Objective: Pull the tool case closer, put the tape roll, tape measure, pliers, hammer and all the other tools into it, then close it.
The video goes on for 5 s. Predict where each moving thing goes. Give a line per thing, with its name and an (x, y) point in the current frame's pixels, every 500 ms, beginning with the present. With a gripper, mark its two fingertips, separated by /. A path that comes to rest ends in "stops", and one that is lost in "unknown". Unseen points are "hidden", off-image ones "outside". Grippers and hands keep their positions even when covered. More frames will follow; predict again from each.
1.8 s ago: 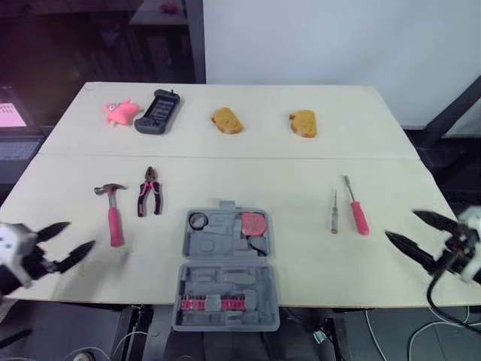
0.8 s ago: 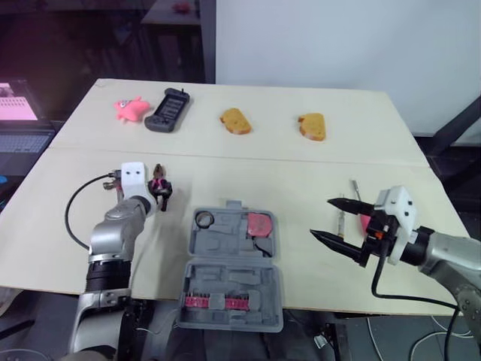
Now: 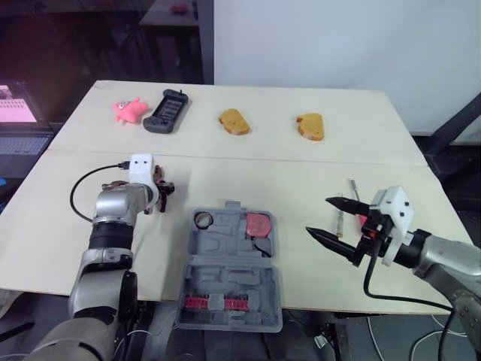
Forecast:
pink and black pliers: (158, 189) (158, 189) (150, 207) (153, 223) (182, 229) (189, 228) (191, 226) (192, 225) (194, 225) (195, 224) (203, 222)
left gripper: (144, 194)/(171, 191) (150, 193)/(166, 192) (150, 204)/(157, 213) (159, 215)/(159, 231) (189, 221)/(186, 239) (197, 219)/(195, 238) (201, 218)/(199, 236) (202, 217)/(200, 235) (205, 217)/(202, 235) (206, 216)/(204, 235) (183, 210)/(182, 234)
right gripper: (305, 228)/(325, 199) (304, 226)/(324, 198) (287, 226)/(302, 191) (262, 234)/(272, 193) (219, 244)/(228, 209) (212, 245)/(220, 212) (210, 233)/(213, 218) (210, 228)/(212, 219) (207, 236)/(212, 215) (207, 233)/(211, 217) (216, 227)/(218, 219)

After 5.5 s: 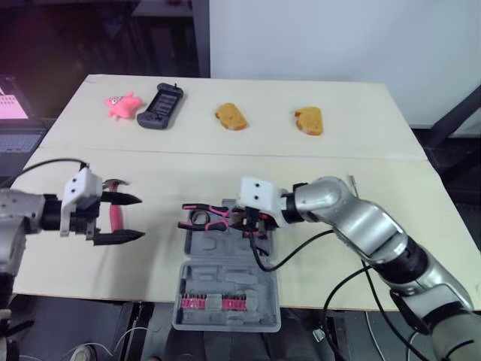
pink and black pliers: (216, 217) (221, 231) (222, 236) (220, 238) (220, 240) (220, 242) (218, 241) stops
left gripper: (143, 201)/(146, 234) (142, 218)/(145, 253) (144, 218)/(147, 253) (146, 213)/(150, 248) (148, 211)/(152, 246) (149, 210)/(154, 244) stops
right gripper: (230, 226)/(232, 217) (234, 235)/(235, 227) (233, 239)/(235, 231) (231, 241)/(233, 233) (231, 243)/(233, 236) (232, 245)/(233, 238) (230, 245)/(231, 237) (228, 244)/(230, 236) (224, 243)/(226, 236) (218, 241)/(219, 235) (211, 239)/(212, 234)

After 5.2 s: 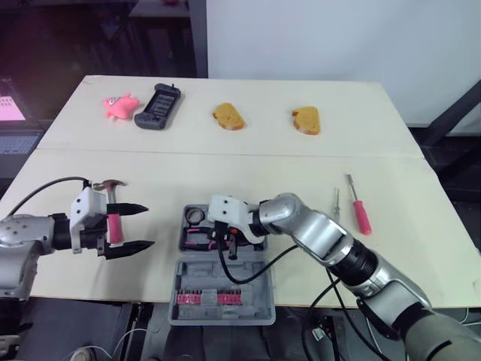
pink and black pliers: (216, 239) (216, 239) (219, 240) (218, 242) (221, 243) (222, 237) (223, 229) (226, 223) (230, 218) (234, 213) (233, 213)
grey tool case: (222, 264) (223, 264) (224, 264) (224, 265) (226, 267) (227, 261) (227, 252) (230, 245) (234, 240) (238, 234) (237, 234)
left gripper: (150, 208)/(156, 242) (149, 211)/(155, 245) (151, 211)/(157, 245) (154, 217)/(159, 246) (160, 240)/(161, 250) (172, 242)/(172, 247) (186, 238)/(185, 242) (194, 233)/(193, 236) (199, 227)/(198, 230) (204, 221)/(202, 224) (162, 218)/(165, 227)
right gripper: (208, 238)/(209, 234) (213, 243)/(213, 239) (212, 242)/(213, 238) (220, 242)/(220, 239) (270, 244)/(270, 241) (274, 245)/(275, 242) (267, 245)/(268, 242) (266, 242)/(267, 239) (269, 237)/(270, 234) (272, 232)/(274, 229) (304, 239)/(312, 228)

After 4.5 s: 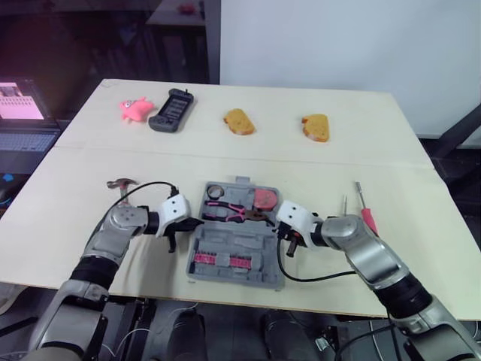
small clear tester screwdriver: (344, 217) (343, 217) (342, 216) (341, 215) (337, 213) (337, 213) (337, 213) (337, 213) (334, 212) (322, 230) (307, 250)
left gripper: (204, 221)/(202, 224) (162, 218)/(165, 227) (120, 215)/(128, 230) (80, 214)/(93, 234) (46, 222)/(68, 244) (132, 197)/(147, 227) (165, 216)/(170, 253) (168, 218)/(173, 256) stops
right gripper: (272, 232)/(274, 229) (304, 239)/(312, 228) (336, 247)/(350, 227) (366, 253)/(385, 227) (386, 256)/(407, 232) (328, 226)/(361, 216) (320, 220)/(353, 216) (324, 218)/(348, 216) (332, 218)/(338, 217) (322, 240)/(328, 238) (307, 260)/(313, 259)

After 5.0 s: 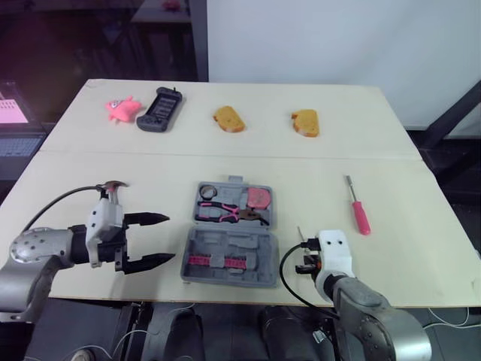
right gripper: (307, 260)/(313, 259) (288, 256)/(319, 254) (293, 246)/(321, 249) (298, 236)/(323, 244) (302, 232)/(322, 241) (304, 239)/(315, 240) (307, 245)/(308, 240) (298, 255)/(302, 250) (298, 246)/(310, 240) (297, 243)/(322, 233) (291, 250)/(316, 241)

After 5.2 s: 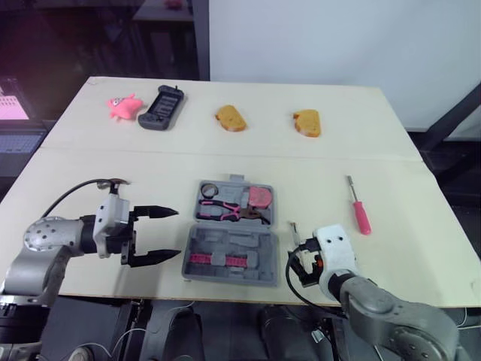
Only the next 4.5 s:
small clear tester screwdriver: (299, 250) (299, 250) (303, 250) (298, 223) hidden hidden hidden hidden (222, 230) (223, 231)
left gripper: (179, 213)/(181, 251) (179, 213)/(181, 251) (179, 213)/(181, 251) (174, 212)/(177, 250) (167, 213)/(170, 251) (165, 215)/(167, 252) (166, 216)/(169, 254) stops
right gripper: (289, 253)/(314, 244) (283, 253)/(313, 247) (300, 253)/(306, 250) (295, 228)/(301, 224) (244, 228)/(247, 223) (222, 229)/(224, 224) (221, 231)/(223, 225) (220, 232)/(221, 227) (219, 233)/(220, 228) (212, 243)/(217, 222)

